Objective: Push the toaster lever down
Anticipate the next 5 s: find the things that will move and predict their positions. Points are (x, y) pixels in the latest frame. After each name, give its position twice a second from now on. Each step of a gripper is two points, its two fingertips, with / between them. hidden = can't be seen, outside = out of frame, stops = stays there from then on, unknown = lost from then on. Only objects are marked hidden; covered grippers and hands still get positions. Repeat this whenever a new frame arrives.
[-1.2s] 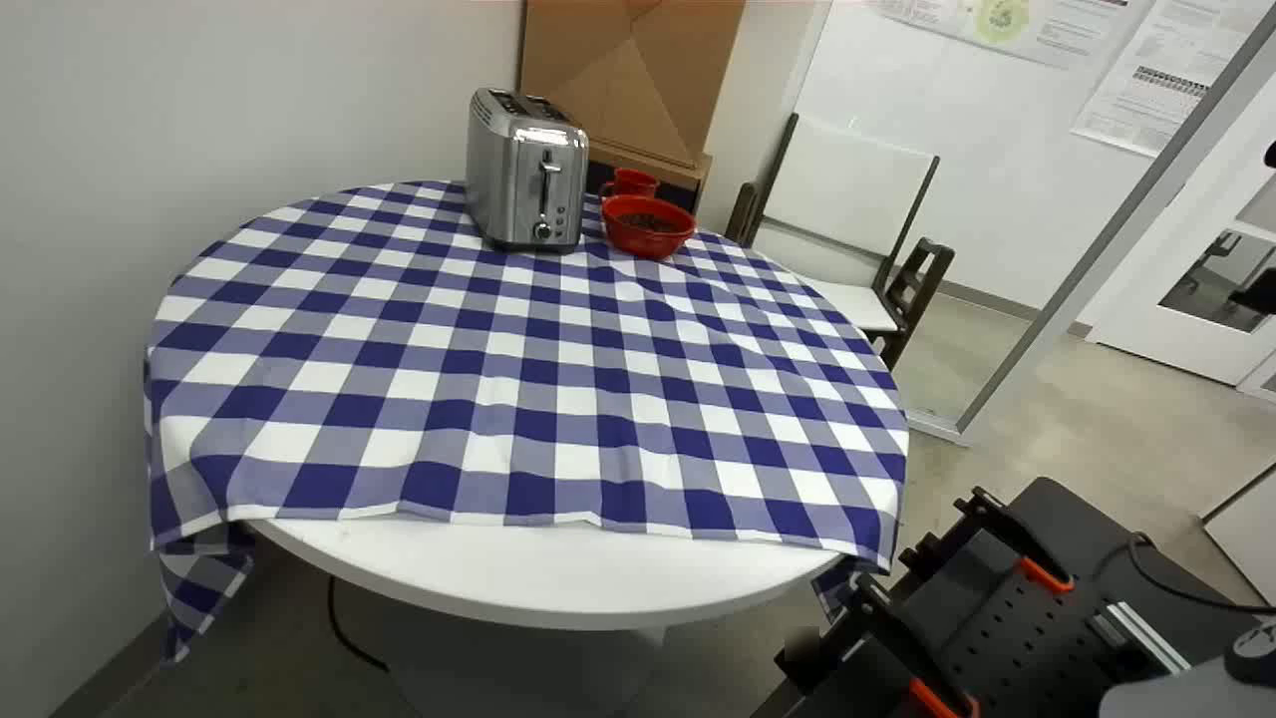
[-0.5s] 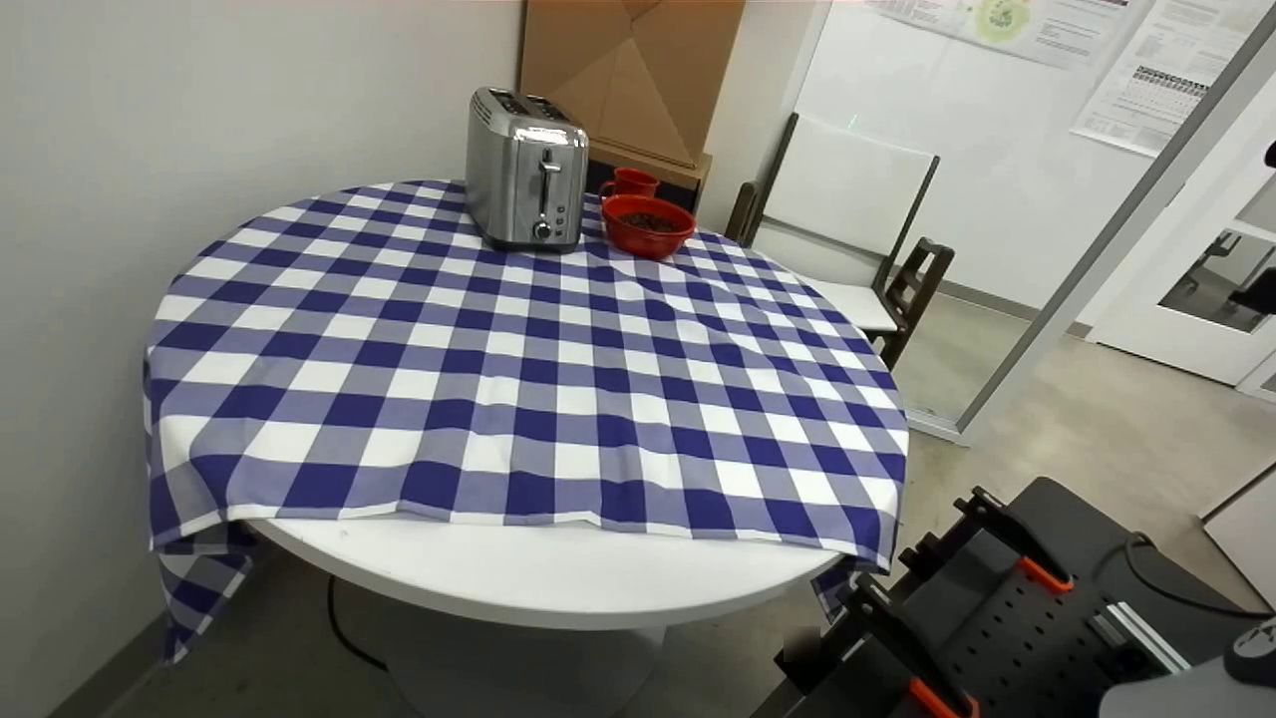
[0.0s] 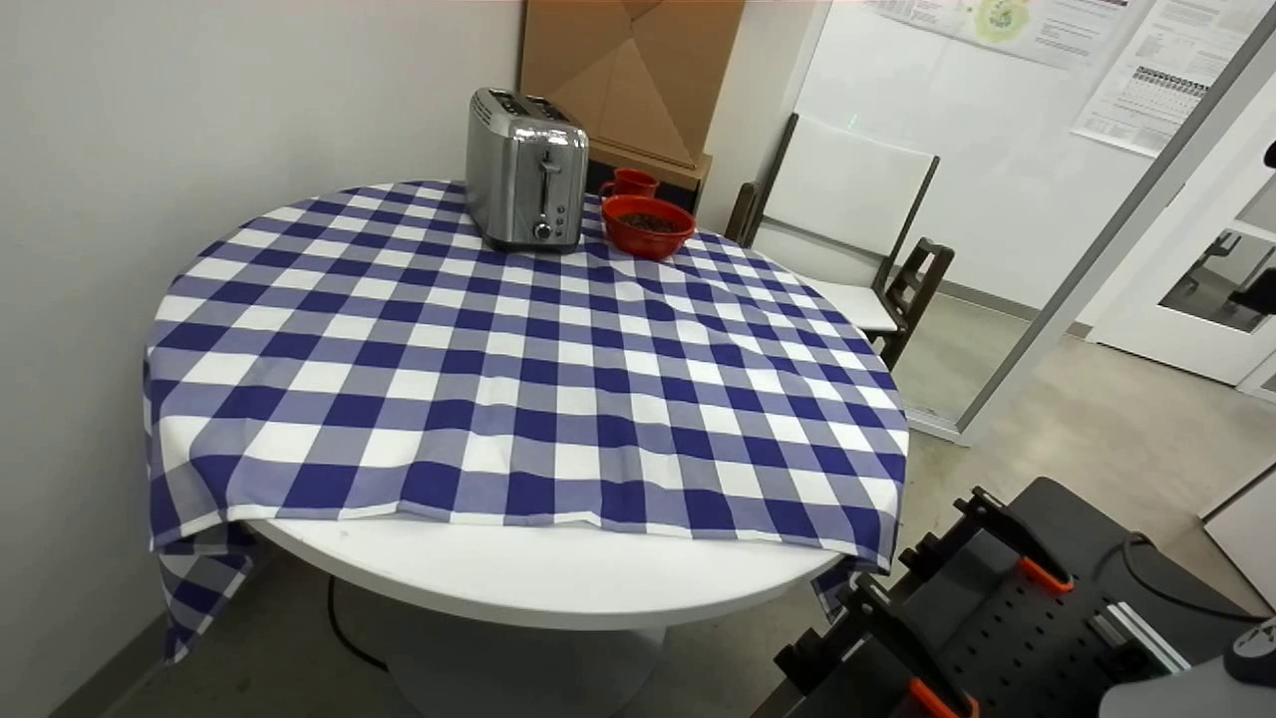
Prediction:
silver toaster lever: (550, 166) (550, 166) (550, 166) (550, 166) (550, 166) (550, 170) (550, 173) (548, 192) (544, 213) stops
black robot gripper: outside (590, 0)/(662, 10) (562, 51)/(608, 55) (559, 89)/(584, 92) (559, 122)/(568, 124) (552, 145)/(562, 146) (545, 168)/(555, 169) (542, 190)/(553, 190) (540, 211)/(552, 211) (552, 153)/(586, 163) (564, 95)/(620, 115)

